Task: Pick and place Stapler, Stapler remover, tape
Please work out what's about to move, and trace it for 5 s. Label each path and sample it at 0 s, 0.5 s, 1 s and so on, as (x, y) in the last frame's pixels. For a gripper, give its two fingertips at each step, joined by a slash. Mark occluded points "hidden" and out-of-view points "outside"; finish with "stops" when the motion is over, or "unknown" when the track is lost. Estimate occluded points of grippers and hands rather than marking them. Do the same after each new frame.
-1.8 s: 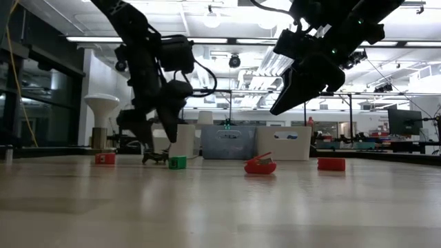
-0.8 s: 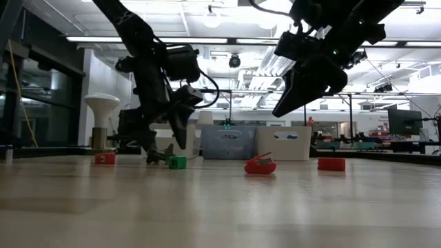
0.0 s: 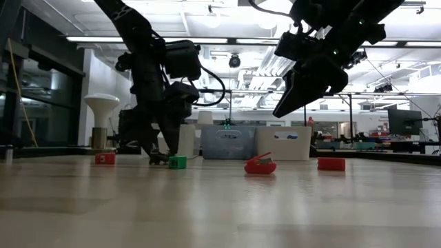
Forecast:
black staple remover: (161, 157) (166, 156) (167, 156) (182, 148) (194, 142) (208, 135) (216, 133) (224, 132) (228, 132) hidden hidden
robot's left gripper: (157, 163)/(173, 154) (161, 161)/(169, 156) (163, 161)/(169, 157) (177, 151)/(181, 147) (189, 146)/(193, 141) (217, 123)/(220, 117) (221, 102)/(224, 98) (218, 124)/(221, 122) (218, 126)/(221, 124) (219, 126)/(223, 122) (218, 112)/(222, 107)
robot's right gripper: (276, 116)/(274, 115) (277, 117)/(275, 116) (277, 117)/(275, 116) (270, 102)/(264, 101) (264, 100)/(259, 98) (265, 107)/(264, 105) (282, 123)/(282, 120) (286, 125)/(286, 122) stops

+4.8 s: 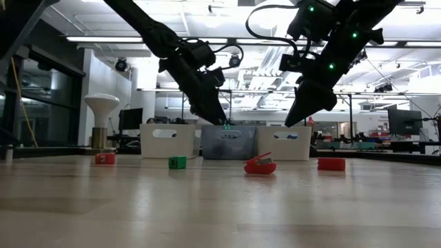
plain red pencil sharpener: (331, 164) (331, 164) (331, 164) (331, 164) (331, 164) (331, 164) (331, 164) (331, 164) (331, 164) (328, 164) (283, 137)
robot's left gripper: (219, 126)/(224, 121) (204, 91)/(205, 89) (169, 86)/(166, 89) (143, 82)/(138, 83) (135, 87)/(126, 91) (135, 87)/(125, 93) (135, 87)/(124, 93) (134, 88)/(122, 95) (133, 90)/(120, 97) (134, 89)/(121, 96) (146, 70)/(136, 73)
robot's right gripper: (286, 126)/(287, 123) (298, 131)/(298, 128) (311, 115)/(312, 113) (315, 117)/(316, 116) (329, 119)/(329, 122) (349, 149)/(343, 146) (341, 162)/(336, 155) (333, 171)/(332, 164) (336, 172)/(336, 169) (338, 172)/(336, 170) (296, 154)/(295, 153)

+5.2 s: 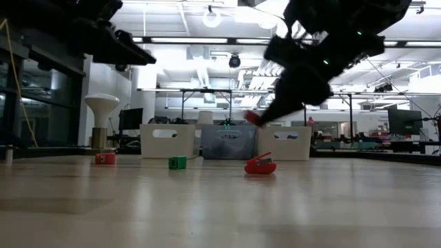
plain red pencil sharpener: (255, 119) (221, 64) (218, 45) (216, 41) (216, 41) (216, 41) (216, 41) (216, 41) (216, 54) (197, 83) (177, 117)
robot's left gripper: (155, 61)/(146, 62) (185, 40)/(181, 39) (210, 40)/(209, 37) (219, 38)/(219, 36) (219, 40)/(219, 38) (219, 36)/(219, 35) (219, 35)/(219, 35) (219, 36)/(219, 35) (217, 47)/(218, 47) (198, 76)/(199, 78) (177, 114)/(179, 115)
robot's right gripper: (261, 129)/(261, 128) (222, 72)/(223, 71) (216, 49)/(217, 49) (216, 48)/(216, 47) (216, 48)/(216, 47) (216, 49)/(216, 48) (216, 48)/(216, 48) (216, 49)/(217, 48) (221, 65)/(225, 63) (240, 79)/(246, 78) (242, 83)/(247, 82)

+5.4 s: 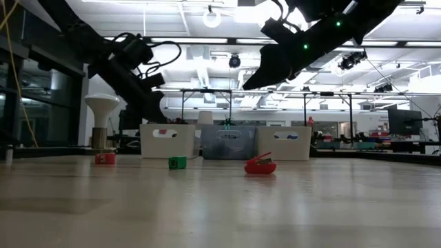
robot's left gripper: (165, 126)/(167, 126) (165, 123)/(167, 123) (162, 126)/(165, 126) (152, 120)/(149, 118) (141, 122)/(121, 126) (130, 125)/(106, 131) (126, 135)/(101, 140) (117, 154)/(90, 157) (118, 160)/(92, 162) stops
robot's right gripper: (244, 88)/(249, 87) (243, 89)/(248, 88) (243, 89)/(248, 89) (244, 92)/(248, 92) (249, 99)/(249, 98) stops

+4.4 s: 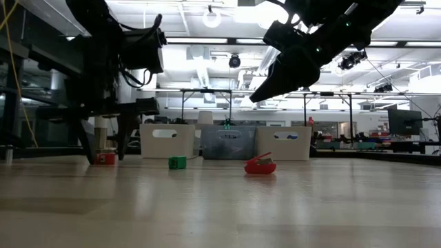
red pencil sharpener with label: (105, 158) (105, 158) (106, 158) (108, 158) (123, 152) (156, 128) (172, 120) (172, 127) (172, 134) (172, 136) hidden
robot's left gripper: (120, 160)/(94, 163) (120, 160)/(94, 163) (117, 160)/(96, 162) (112, 161)/(104, 162) (123, 159)/(116, 160) (163, 126)/(157, 129) (179, 108)/(176, 111) (173, 120)/(173, 122) (175, 136)/(176, 136) stops

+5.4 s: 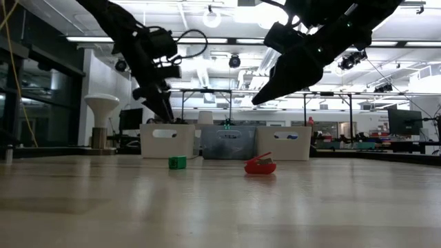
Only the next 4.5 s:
green pencil sharpener: (177, 163) (177, 163) (177, 163) (177, 163) (177, 163) (175, 163) (173, 163) (172, 153) (172, 137) (172, 121)
robot's left gripper: (172, 120)/(169, 123) (176, 115)/(158, 120) (189, 103)/(168, 113) (198, 123)/(174, 135) (197, 141)/(170, 150) (194, 154)/(167, 160) (187, 162)/(166, 166) (177, 165)/(169, 166) (174, 148)/(167, 150) (170, 118)/(165, 120)

